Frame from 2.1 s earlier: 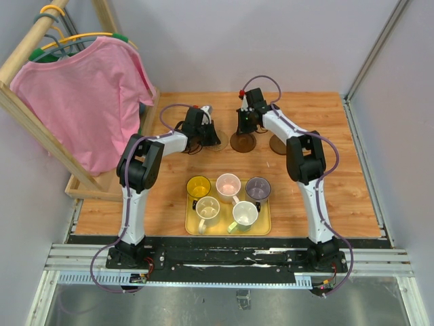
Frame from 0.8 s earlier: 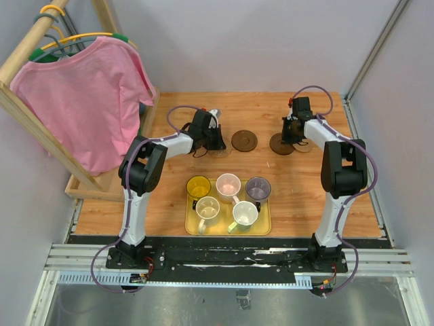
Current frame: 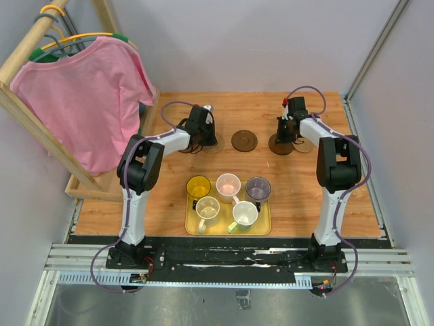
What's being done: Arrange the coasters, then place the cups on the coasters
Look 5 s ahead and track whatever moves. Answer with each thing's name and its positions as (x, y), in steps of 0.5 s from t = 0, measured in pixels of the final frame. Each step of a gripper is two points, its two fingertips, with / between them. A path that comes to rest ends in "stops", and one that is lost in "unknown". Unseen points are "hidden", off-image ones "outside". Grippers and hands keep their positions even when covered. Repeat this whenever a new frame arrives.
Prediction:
dark brown coaster: (281, 144) (270, 143) stops
robot's left gripper: (216, 142)/(216, 142) (216, 141)/(216, 141) (219, 141)/(219, 141) (220, 141)/(220, 141) (220, 141)/(220, 141) (220, 141)/(220, 141) (220, 141)/(220, 141) (220, 141)/(220, 141) (218, 139)/(218, 139) (217, 139)/(217, 139) (218, 133)/(218, 133)
robot's right gripper: (275, 143)/(275, 143) (264, 141)/(265, 141) (264, 140)/(265, 140) (267, 139)/(267, 139) (272, 139)/(272, 139) (272, 139)/(273, 139) (274, 139)/(274, 139) (275, 141)/(275, 141) (275, 140)/(276, 140) (276, 135)/(276, 135) (292, 137)/(292, 137)

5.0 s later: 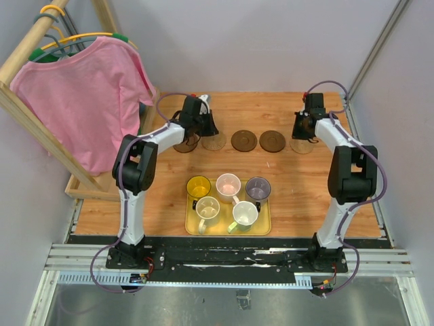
robot's left gripper: (218, 132)/(218, 132) (183, 131)/(185, 130) (174, 127)/(175, 127) (179, 134)/(179, 134) (189, 138)/(190, 138) (174, 143)/(191, 144) (167, 147)/(185, 147) (167, 160)/(186, 159) (169, 165)/(187, 164) stops
robot's right gripper: (293, 137)/(293, 138) (309, 140)/(309, 140) (315, 135)/(316, 135) (315, 137)/(315, 137) (313, 122)/(322, 125) (308, 117)/(329, 123) (303, 139)/(324, 144) (270, 175)/(292, 174) (261, 192)/(282, 191) (257, 198)/(274, 196) (255, 206)/(267, 203)

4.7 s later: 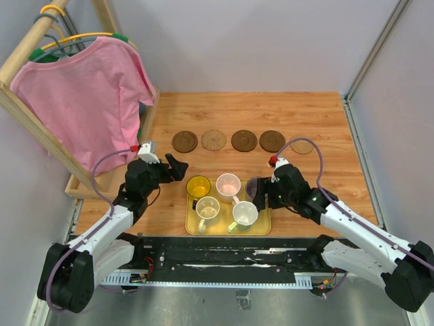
purple mug: (258, 190) (257, 190) (257, 190) (257, 190) (257, 189) (258, 189) (259, 188) (262, 171) (295, 144) (306, 134) (305, 135)
robot's right gripper: (254, 201)/(270, 198) (259, 208)/(270, 205) (262, 208)/(272, 206) (261, 208)/(270, 206) (261, 207)/(268, 205) (262, 205)/(265, 205) (264, 205)/(267, 204) (268, 187)/(271, 186) (299, 156)/(302, 156) (307, 145)/(310, 145) (305, 149)/(308, 149)

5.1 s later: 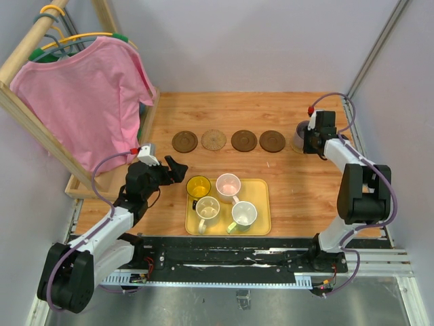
pale green mug: (244, 215) (244, 215) (244, 215) (244, 215) (244, 215) (244, 215) (244, 215) (244, 215) (246, 213) (249, 211) (253, 207)
robot's left gripper: (169, 167)/(187, 166) (169, 167)/(187, 166) (169, 167)/(187, 166) (169, 167)/(186, 165) (170, 168)/(187, 166) (182, 168)/(200, 170) (206, 189)/(212, 192) (221, 214)/(221, 214) (227, 226)/(227, 226) (238, 230)/(238, 230) (256, 225)/(256, 225)
robot's right gripper: (305, 149)/(308, 149) (304, 151)/(307, 151) (299, 147)/(312, 147) (301, 140)/(320, 143) (258, 176)/(277, 172) (253, 197)/(269, 190) (265, 207)/(272, 204) (264, 215)/(267, 214) (261, 222)/(263, 221) (257, 221)/(260, 220) (263, 220)/(265, 219)

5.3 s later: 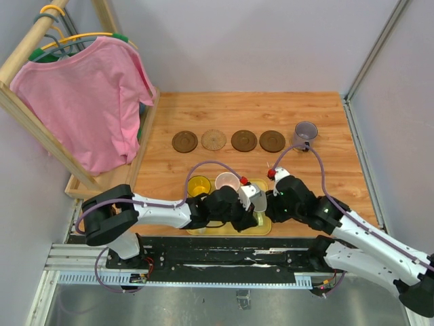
pale green mug: (256, 204) (257, 203) (258, 202) (258, 200) (258, 199) (258, 196) (260, 187) (269, 153) (271, 143) (274, 132) (275, 130)
robot's left gripper: (256, 223)/(257, 225) (245, 217)/(251, 226) (219, 187)/(236, 201) (197, 179)/(218, 186) (188, 178)/(209, 183) (185, 180)/(206, 185) (179, 177)/(200, 180) (170, 170)/(191, 169) (169, 173)/(189, 171) stops
robot's right gripper: (266, 213)/(271, 211) (262, 216)/(279, 209) (254, 220)/(272, 212) (256, 215)/(267, 211) (259, 215)/(266, 212) (261, 214)/(264, 213) (261, 206)/(264, 204) (271, 167)/(275, 167) (276, 148)/(279, 148) (273, 143)/(276, 143) (274, 143)/(277, 142)

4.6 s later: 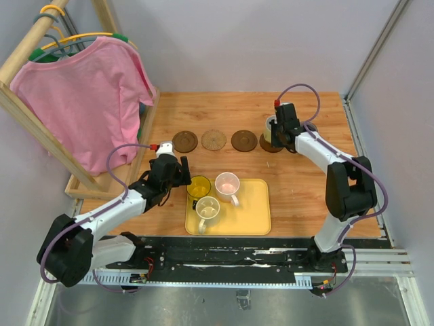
robot's right gripper: (274, 142)/(277, 142) (274, 143)/(278, 143) (274, 143)/(277, 143) (275, 143)/(278, 143) (270, 144)/(282, 144) (270, 138)/(286, 139) (269, 162)/(279, 162) (259, 182)/(271, 180) (230, 187)/(247, 179) (225, 199)/(240, 190) (228, 201)/(239, 194)

